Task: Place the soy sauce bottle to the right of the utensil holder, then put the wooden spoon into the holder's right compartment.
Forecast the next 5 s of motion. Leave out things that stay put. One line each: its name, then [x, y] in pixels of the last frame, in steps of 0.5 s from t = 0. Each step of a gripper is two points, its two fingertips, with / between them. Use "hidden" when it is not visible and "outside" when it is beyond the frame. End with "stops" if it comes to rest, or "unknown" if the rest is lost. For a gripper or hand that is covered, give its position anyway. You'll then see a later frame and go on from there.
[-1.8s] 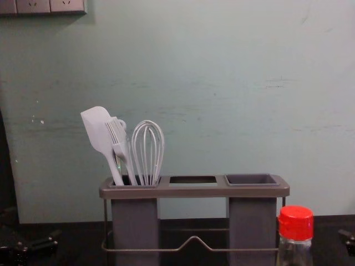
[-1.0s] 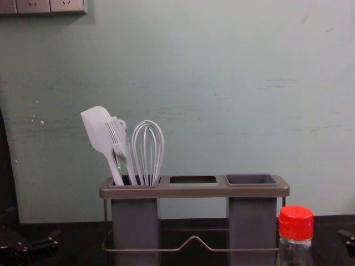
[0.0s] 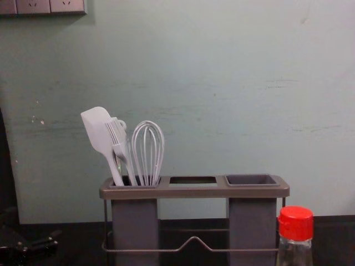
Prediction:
right gripper: outside outside outside outside outside [265, 240]/[294, 205] [268, 234]/[291, 207] [274, 228]/[288, 211] outside outside outside

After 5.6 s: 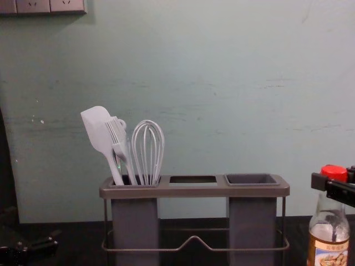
soy sauce bottle with red cap: [329, 224] [324, 226] stops
right gripper: [314, 181]/[331, 172] [308, 185]/[324, 176] [305, 186]/[324, 175] [301, 188]/[328, 172] [300, 168]/[330, 149] [301, 134]/[330, 112] [240, 209]/[273, 172] outside outside outside outside

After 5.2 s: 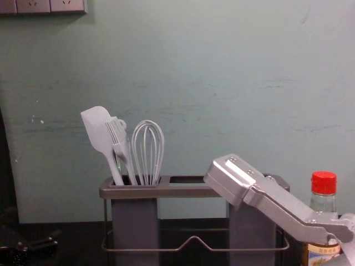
wooden spoon: hidden hidden hidden [229, 237] [249, 174] [251, 122] [231, 104] [222, 108] [222, 126] [230, 141] [237, 157]
right gripper: outside outside outside [179, 221]/[206, 194] [195, 140]/[224, 119] [198, 79]/[227, 63] [186, 68]/[213, 53] [181, 74]/[207, 60] [183, 93]/[209, 78] [199, 110]/[225, 95] [215, 127]/[241, 112]

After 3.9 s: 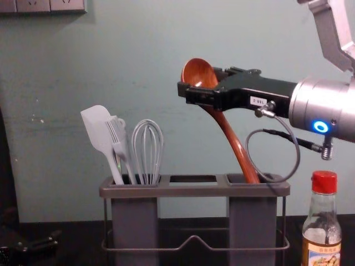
wooden spoon: [221, 122] [228, 138] [235, 154] [241, 168] [242, 174] [243, 180] [246, 181] [254, 183] [268, 186] stops
right gripper: [180, 89]/[206, 74] [196, 106]/[222, 91] [212, 123]/[238, 109] [225, 138]/[251, 124] [226, 146]/[252, 131] [227, 154]/[254, 138] [226, 156]/[260, 137] [235, 134]/[268, 118] [258, 94]/[296, 80] outside outside

